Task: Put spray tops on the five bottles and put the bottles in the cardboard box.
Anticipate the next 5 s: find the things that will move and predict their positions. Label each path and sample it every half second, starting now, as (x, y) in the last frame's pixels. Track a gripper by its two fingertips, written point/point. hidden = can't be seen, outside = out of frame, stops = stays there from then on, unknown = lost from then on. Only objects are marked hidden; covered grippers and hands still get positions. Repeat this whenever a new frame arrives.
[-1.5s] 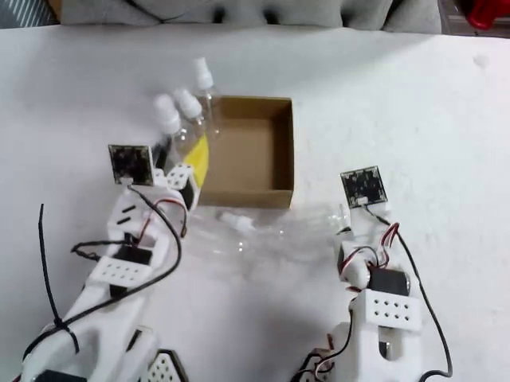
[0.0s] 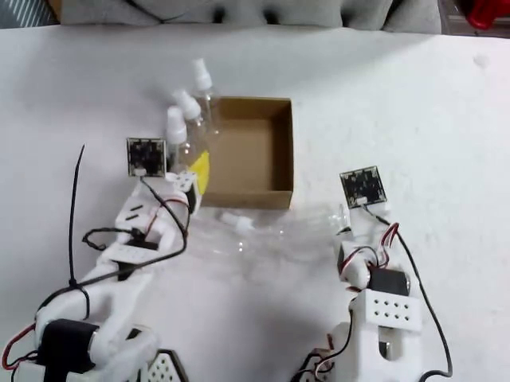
clear bottle with spray top: (182, 151) (183, 152) (185, 153) (188, 156) (190, 157) stops
left gripper: (171, 151)/(207, 150) (171, 152)/(208, 151) (170, 152)/(210, 152) (170, 151)/(215, 152) (169, 151)/(216, 154) (165, 159)/(214, 162) (154, 182)/(205, 185) (129, 207)/(180, 203) (132, 227)/(171, 219) (135, 232)/(164, 225) (136, 233)/(156, 228)
right gripper: (344, 232)/(354, 231) (346, 233)/(355, 231) (347, 233)/(356, 232) (347, 233)/(356, 232) (347, 233)/(356, 232) (347, 234)/(356, 232) (347, 235)/(356, 233) (347, 235)/(356, 233) (335, 252)/(345, 231) (323, 252)/(331, 225) (312, 247)/(316, 218)

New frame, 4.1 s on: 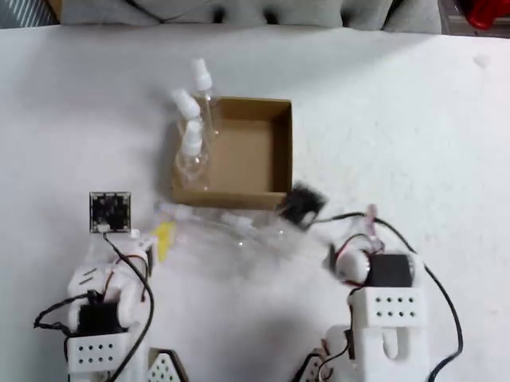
clear plastic bottle: (308, 225) (308, 225) (308, 224) (308, 224) (403, 226) hidden hidden hidden hidden hidden hidden
left gripper: (134, 231)/(170, 222) (135, 232)/(162, 225) (136, 233)/(154, 228) (137, 234)/(147, 232) stops
right gripper: (332, 256)/(343, 231) (321, 251)/(328, 224) (309, 246)/(313, 217) (298, 240)/(298, 210) (390, 236)/(405, 213) (442, 248)/(464, 231) (444, 232)/(466, 219) (438, 234)/(464, 227) (430, 226)/(457, 222) (431, 223)/(458, 219) (436, 225)/(461, 221)

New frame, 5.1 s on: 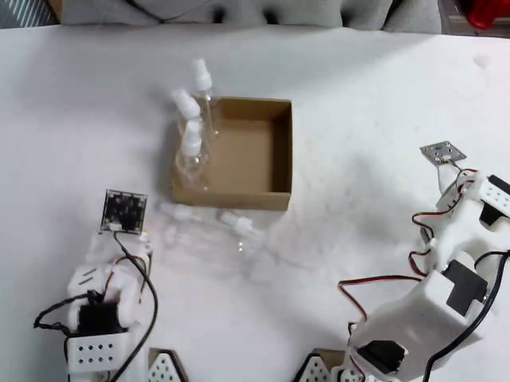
cardboard box: (233, 154) (233, 154) (233, 154) (233, 154) (235, 152) (237, 150) (239, 148) (240, 147) stops
clear bottle with spray top: (192, 158) (192, 158) (192, 158) (192, 158) (195, 157) (199, 155) (203, 152) stops
clear bottle with spray top: (193, 128) (193, 128) (193, 128) (193, 128) (194, 127) (196, 125) (199, 123) stops
clear bottle with spray top: (207, 102) (207, 102) (207, 102) (207, 102) (208, 101) (210, 99) (212, 97) stops
clear plastic bottle: (207, 238) (207, 238) (207, 238) (207, 238) (207, 238) (207, 238) (207, 238) (207, 238) (207, 238) (178, 283) (161, 308)
white spray top: (186, 215) (186, 215) (186, 215) (186, 215) (186, 215) (186, 215) (186, 215) (186, 215) (184, 216) (176, 222) (160, 217)
left gripper: (137, 234)/(147, 232) (137, 234)/(147, 232) (134, 225)/(145, 220) (131, 213)/(143, 206) (136, 211)/(151, 200) (145, 216)/(166, 199) (154, 220)/(180, 198) (157, 222)/(185, 198) (159, 223)/(187, 199) (159, 222)/(177, 207) (148, 212)/(158, 204)
right gripper: (437, 226)/(462, 221) (433, 237)/(460, 234) (433, 239)/(460, 239) (434, 239)/(462, 241) (433, 239)/(461, 242) (432, 240)/(460, 243) (431, 241)/(458, 243) (428, 240)/(456, 243) (426, 239)/(454, 242) (427, 236)/(456, 239) (426, 234)/(455, 238)

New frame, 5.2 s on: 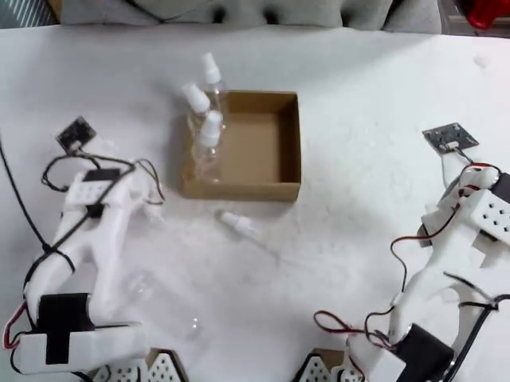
clear plastic bottle: hidden hidden hidden (306, 161) (209, 197) (199, 228) (194, 238) (190, 242) stops
clear plastic bottle: (163, 306) (197, 269) (185, 279) stops
white spray top: (153, 212) (124, 189) (92, 163) hidden hidden (61, 83) (99, 119) (110, 126) (120, 116) (135, 138) (159, 181)
left gripper: (140, 206)/(151, 198) (110, 184)/(120, 175) (83, 156)/(96, 149) (37, 139)/(48, 135) (0, 111)/(6, 108) (3, 49)/(26, 40) (54, 80)/(80, 76) (73, 87)/(100, 84) (84, 78)/(107, 74) (106, 105)/(127, 100) (139, 153)/(158, 151)
right gripper: (424, 235)/(453, 239) (392, 228)/(426, 229) (363, 150)/(401, 150) (282, 151)/(322, 138) (178, 197)/(215, 166) (170, 230)/(200, 196) (163, 244)/(190, 209) (161, 248)/(186, 214) stops

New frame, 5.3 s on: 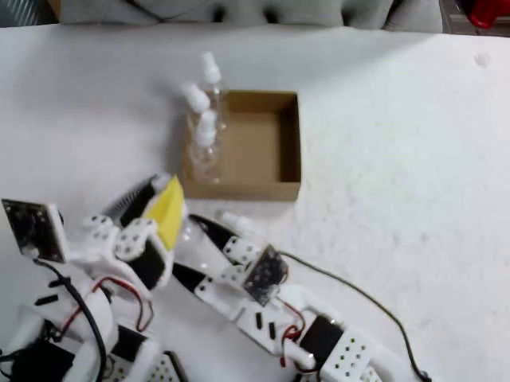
clear plastic bottle: (190, 242) (190, 243) (192, 242) (208, 226) (224, 211) (228, 208) (232, 201) (239, 183) (242, 177) stops
white spray top: (172, 199) (174, 207) (175, 207) (196, 187) (217, 166) (223, 163) (234, 155) (256, 137) (268, 141) (272, 145) (273, 147)
left gripper: (157, 176)/(175, 175) (163, 185)/(182, 187) (162, 190)/(194, 191) (150, 191)/(171, 192) (139, 192)/(147, 192) (201, 215)/(206, 217) (224, 221)/(229, 224) (238, 224)/(245, 228) (238, 214)/(244, 218) (236, 210)/(242, 214) (235, 209)/(241, 213)
right gripper: (161, 248)/(186, 214) (162, 248)/(187, 214) (163, 247)/(189, 213) (180, 226)/(210, 197) (196, 205)/(232, 181) (200, 201)/(237, 179) (207, 191)/(245, 172) (220, 171)/(263, 156) (226, 166)/(273, 155) (226, 165)/(275, 159) (226, 165)/(275, 160)

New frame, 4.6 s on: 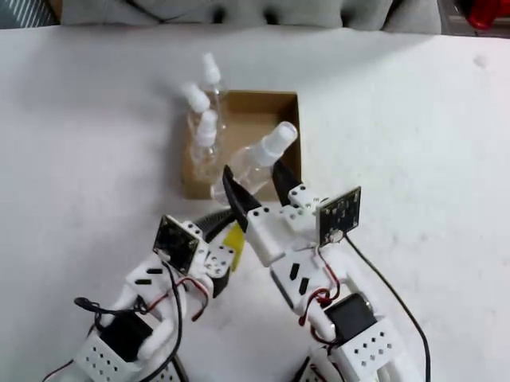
clear plastic bottle: (241, 175) (241, 175) (241, 173) (242, 171) (244, 168) (268, 153) (271, 150) (251, 163) (240, 175) (243, 177) (249, 177)
white spray top: (273, 146) (273, 148) (276, 152) (280, 158) (283, 157) (305, 143) (302, 134) (283, 142) (271, 153) (276, 160) (285, 166)
left gripper: (235, 209)/(241, 213) (235, 209)/(241, 213) (231, 204)/(237, 207) (226, 197)/(231, 200) (223, 196)/(228, 197) (222, 196)/(227, 198) (222, 198)/(227, 200) (236, 204)/(241, 207) stops
right gripper: (226, 165)/(276, 159) (226, 165)/(275, 160) (227, 165)/(277, 160) (230, 164)/(280, 159) (233, 162)/(283, 158) (255, 144)/(303, 145) (257, 139)/(304, 139) (237, 152)/(284, 147) (225, 167)/(273, 159) (229, 170)/(277, 166) (237, 169)/(285, 172)

